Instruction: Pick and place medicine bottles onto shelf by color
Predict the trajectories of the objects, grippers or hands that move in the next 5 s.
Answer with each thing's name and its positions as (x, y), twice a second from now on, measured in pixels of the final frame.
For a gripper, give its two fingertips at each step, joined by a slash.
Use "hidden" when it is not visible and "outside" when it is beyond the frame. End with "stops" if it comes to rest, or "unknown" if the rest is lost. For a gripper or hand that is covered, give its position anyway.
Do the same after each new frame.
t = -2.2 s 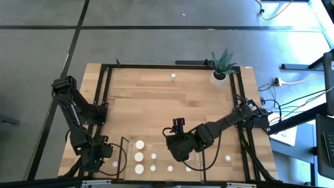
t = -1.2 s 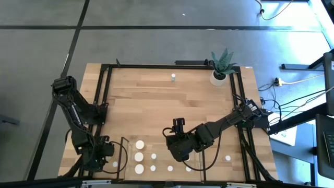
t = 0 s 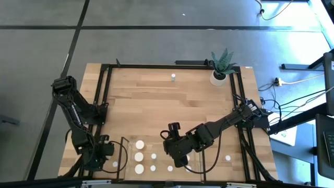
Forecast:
robot's left gripper: (109, 155)/(108, 160) (109, 156)/(108, 160) (108, 152)/(107, 157) (108, 141)/(108, 145) (117, 123)/(117, 127) (131, 108)/(131, 112) (147, 104)/(147, 108) (159, 114)/(157, 117) (160, 118)/(159, 121) stops
robot's right gripper: (168, 150)/(166, 140) (168, 150)/(166, 140) (168, 150)/(166, 140) (169, 149)/(167, 139) (174, 142)/(172, 132) (179, 127)/(178, 117) (181, 123)/(181, 113) stops

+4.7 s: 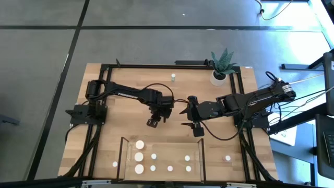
robot's left gripper: (161, 117)/(160, 120) (161, 117)/(160, 120) (161, 118)/(159, 122) (161, 116)/(158, 123) (161, 109)/(158, 119) (153, 99)/(152, 110) (139, 100)/(141, 112) (136, 104)/(137, 115) stops
robot's right gripper: (181, 124)/(180, 114) (181, 124)/(180, 114) (181, 124)/(180, 114) (181, 124)/(180, 114) (181, 124)/(180, 114) (181, 124)/(179, 114) (180, 124)/(180, 114) (171, 119)/(172, 110) (161, 121)/(160, 113) (157, 122)/(157, 114) (157, 121)/(157, 113)

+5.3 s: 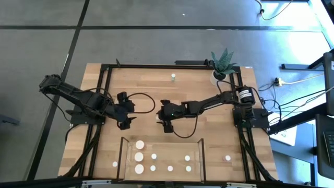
small white-capped medicine bottle: (158, 118) (158, 118) (158, 118) (158, 118) (160, 118) (171, 126) (181, 134) (186, 140) (185, 140) (180, 141) (177, 143)
robot's right gripper: (157, 122)/(157, 114) (157, 123)/(157, 115) (157, 122)/(157, 115) (157, 120)/(157, 116) (158, 121)/(157, 116) (169, 127)/(168, 122) (179, 137)/(179, 131) (184, 144)/(183, 139) (184, 141)/(184, 136) (178, 144)/(178, 138) (176, 145)/(176, 140)

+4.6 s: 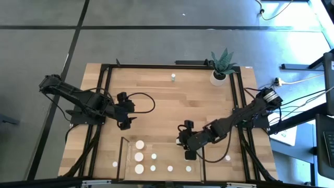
robot's left gripper: (135, 106)/(137, 117) (135, 106)/(137, 117) (135, 106)/(137, 118) (135, 106)/(137, 117) (135, 106)/(137, 118) (135, 106)/(137, 118) (135, 106)/(137, 117) (135, 106)/(137, 117) (136, 106)/(137, 118) (155, 118)/(153, 130) (164, 126)/(162, 138)
robot's right gripper: (178, 144)/(177, 139) (176, 146)/(176, 141) (175, 148)/(175, 143) (175, 148)/(175, 143) (176, 149)/(176, 143) (176, 150)/(175, 144) (176, 150)/(175, 144) (175, 150)/(174, 144) (173, 145)/(172, 138) (182, 128)/(182, 121) (185, 123)/(186, 115)

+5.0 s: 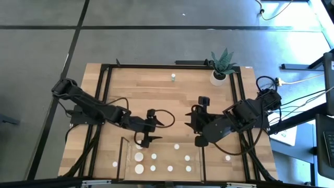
robot's left gripper: (164, 126)/(162, 138) (169, 133)/(169, 134) (170, 143)/(170, 143) (170, 143)/(170, 143) (173, 142)/(173, 142) (174, 140)/(172, 144) (175, 137)/(174, 142) (175, 139)/(174, 144) (177, 138)/(174, 148) (177, 141)/(175, 151) (179, 142)/(176, 151)
robot's right gripper: (185, 123)/(186, 115) (185, 124)/(186, 116) (194, 118)/(194, 110) (195, 117)/(195, 109) (195, 117)/(195, 109) (198, 126)/(196, 118) (199, 131)/(197, 124) stops

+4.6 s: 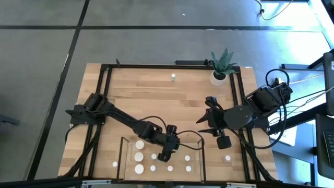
small white-capped medicine bottle: (177, 147) hidden hidden hidden hidden (183, 147) (184, 147) stops
robot's left gripper: (178, 142)/(175, 151) (179, 143)/(176, 151) (178, 144)/(176, 150) (178, 145)/(177, 150) (181, 145)/(180, 149) (184, 144)/(183, 149) (185, 145)/(183, 149) (186, 145)/(184, 149) (187, 147)/(185, 151) stops

